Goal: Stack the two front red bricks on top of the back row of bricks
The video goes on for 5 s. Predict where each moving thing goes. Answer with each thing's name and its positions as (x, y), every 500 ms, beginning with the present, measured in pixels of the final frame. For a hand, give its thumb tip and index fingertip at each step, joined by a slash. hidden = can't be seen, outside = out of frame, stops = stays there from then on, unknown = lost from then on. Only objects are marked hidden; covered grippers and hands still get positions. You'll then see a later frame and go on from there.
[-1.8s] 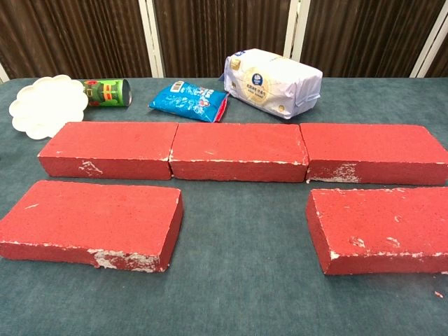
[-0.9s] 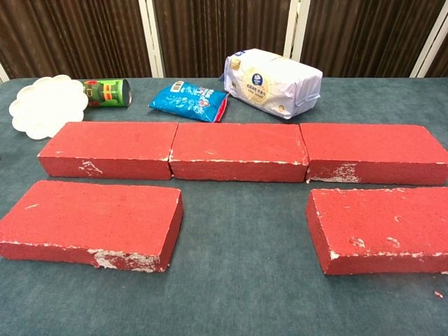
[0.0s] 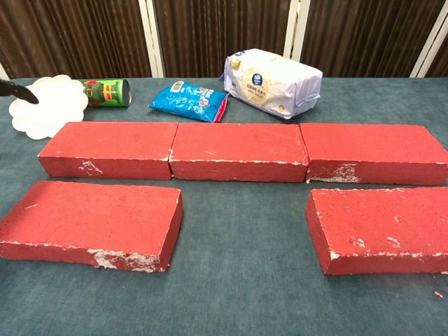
red brick with large white patch: (91, 224) (91, 224) (91, 224) (91, 224) (91, 224) (91, 224) (90, 223) (88, 221) (87, 219) (86, 215) (73, 197)
left robot hand: (0, 178)/(36, 102) (8, 213)/(64, 139) (27, 231)/(80, 153) (49, 246)/(99, 166) (80, 256)/(125, 175) (102, 260)/(143, 179) (99, 253)/(137, 177) (91, 251)/(128, 177) (84, 251)/(121, 178) (80, 244)/(119, 174) (56, 225)/(102, 154)

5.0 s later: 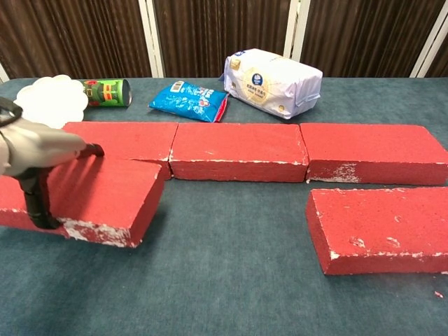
red brick with large white patch: (73, 197) (101, 128) (156, 126) (174, 119) (179, 117) (180, 119) (173, 121) (171, 126) (172, 129) (173, 129) (179, 131)
left robot hand: (56, 225)/(102, 154) (96, 152)/(135, 88) (157, 145)/(183, 89) (180, 136)/(198, 85) (186, 135)/(202, 85) (189, 136)/(204, 87) (181, 139)/(197, 90) (179, 143)/(196, 95) (180, 146)/(197, 98) (181, 146)/(198, 97) (187, 148)/(202, 99)

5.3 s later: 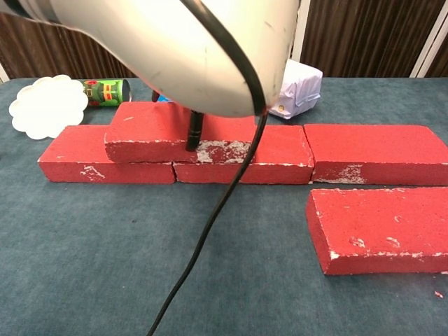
left robot hand: (190, 149)/(205, 101) (190, 148)/(205, 102) (186, 148)/(201, 102) (189, 149)/(204, 104) (189, 147)/(204, 103) (190, 138)/(207, 88) (169, 87)/(192, 32) outside outside outside outside

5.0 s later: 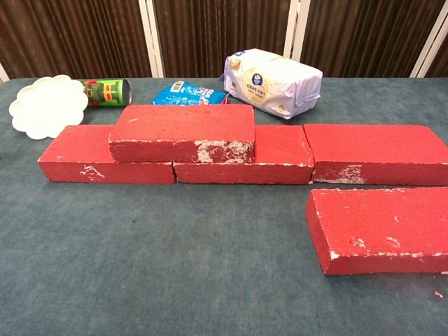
red brick with chipped top: (392, 230) (392, 230) (392, 230) (392, 230) (392, 230) (392, 230) (392, 231) (389, 230) (387, 223) (385, 176) (384, 104)
right robot hand: outside (447, 228)/(369, 145) (447, 244)/(379, 160) (447, 253)/(384, 170) (447, 262)/(380, 181) (447, 265)/(375, 184) (443, 265)/(369, 186) (437, 264)/(364, 185) (433, 258)/(363, 179) (426, 208)/(363, 132) (416, 130)/(364, 62)

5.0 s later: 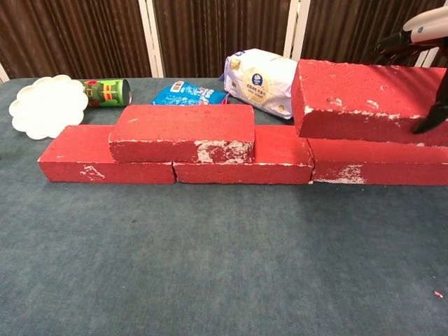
red brick with chipped top: (384, 104) (379, 115) (367, 123) (351, 126) (337, 128) (333, 131) (329, 131) (328, 130) (327, 130) stops
right robot hand: (416, 130)/(364, 62) (402, 134)/(352, 80) (382, 143)/(335, 92) (365, 145)/(323, 94) (350, 147)/(311, 97) (344, 150)/(307, 101) (342, 150)/(304, 101) (341, 150)/(303, 101) (339, 148)/(302, 100) (339, 148)/(301, 98) (336, 144)/(299, 92)

